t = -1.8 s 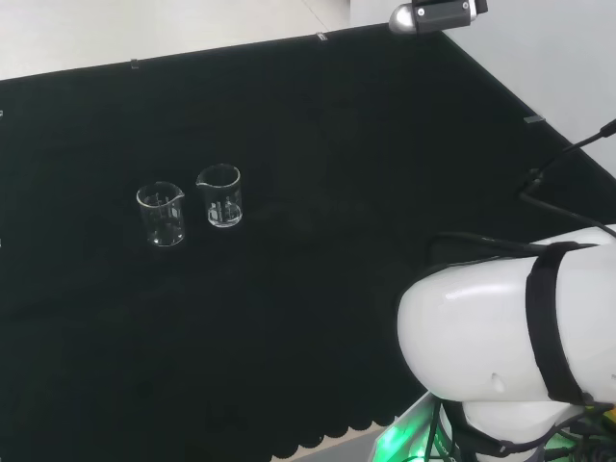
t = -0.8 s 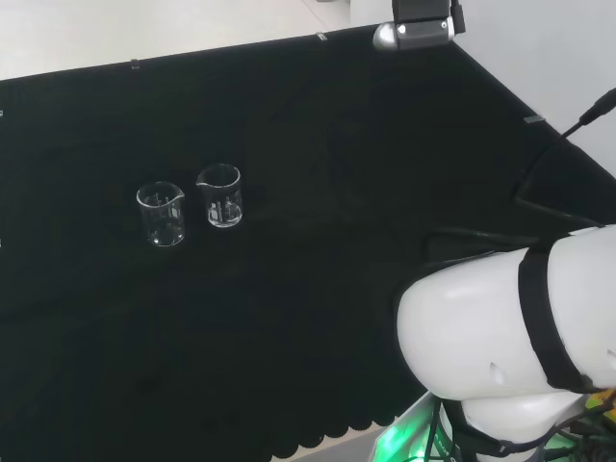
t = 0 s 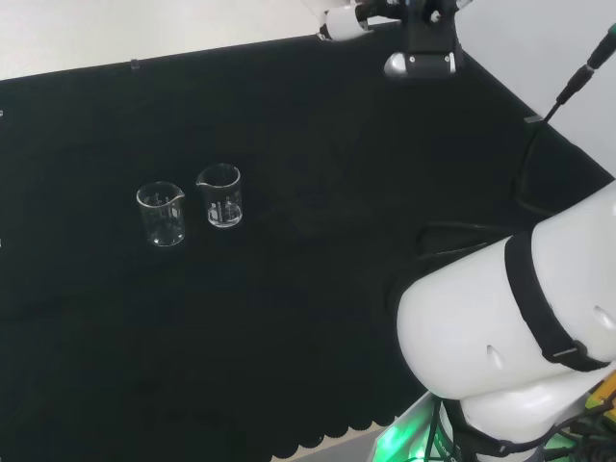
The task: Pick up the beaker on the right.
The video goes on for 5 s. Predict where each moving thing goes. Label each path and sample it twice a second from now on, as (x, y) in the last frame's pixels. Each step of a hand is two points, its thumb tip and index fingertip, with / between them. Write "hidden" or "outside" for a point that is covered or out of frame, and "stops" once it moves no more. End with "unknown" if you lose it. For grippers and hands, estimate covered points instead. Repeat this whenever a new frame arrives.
robot hand: (304, 5)/(332, 0) (309, 41)/(328, 16) (314, 77)/(324, 33) (312, 105)/(315, 50) (299, 121)/(300, 69) (287, 136)/(284, 87) (274, 148)/(269, 102) (266, 154)/(260, 112) (259, 160)/(249, 121) (254, 171)/(239, 132) (250, 179)/(233, 142)

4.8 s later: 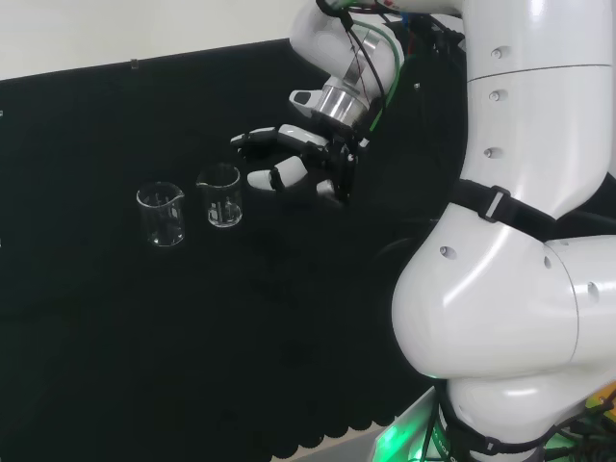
robot hand: (250, 178)/(233, 142) (250, 180)/(234, 142) (247, 182)/(233, 141) (243, 184)/(229, 140) (241, 188)/(228, 142) (238, 193)/(225, 147) (238, 196)/(224, 151) (235, 198)/(221, 153) (230, 199)/(215, 156) (224, 199)/(209, 159) (219, 200)/(205, 163)

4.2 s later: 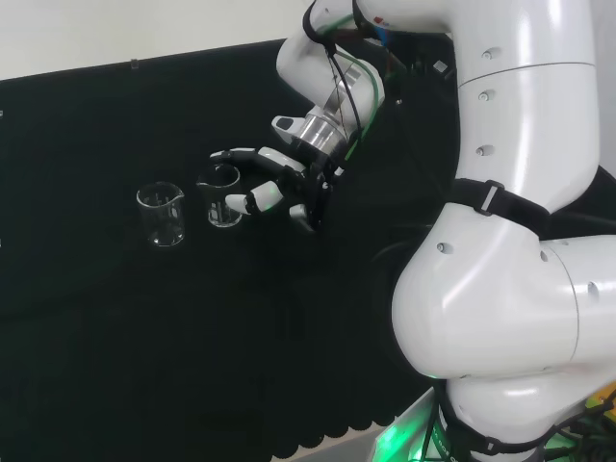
robot hand: (227, 199)/(212, 157) (222, 200)/(207, 161) (218, 200)/(203, 165) (213, 200)/(199, 168) (211, 201)/(196, 169) (211, 202)/(197, 172) (216, 200)/(202, 176) (215, 200)/(201, 175) (213, 202)/(200, 175) stops

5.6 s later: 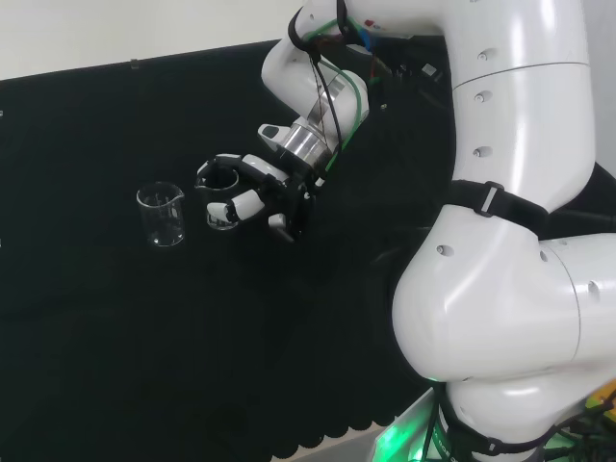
clear glass beaker: (220, 198) (219, 198) (218, 199) (215, 202) (219, 193) (224, 184) (228, 180) (228, 179) (227, 177) (226, 173) (225, 169)
robot hand: (209, 206)/(199, 175) (209, 206)/(199, 176) (206, 209)/(201, 183) (198, 215)/(200, 186) (203, 208)/(203, 177) (208, 201)/(207, 167) (213, 199)/(209, 165) (215, 199)/(208, 165) (215, 196)/(206, 163) (215, 193)/(204, 160) (215, 190)/(202, 157)

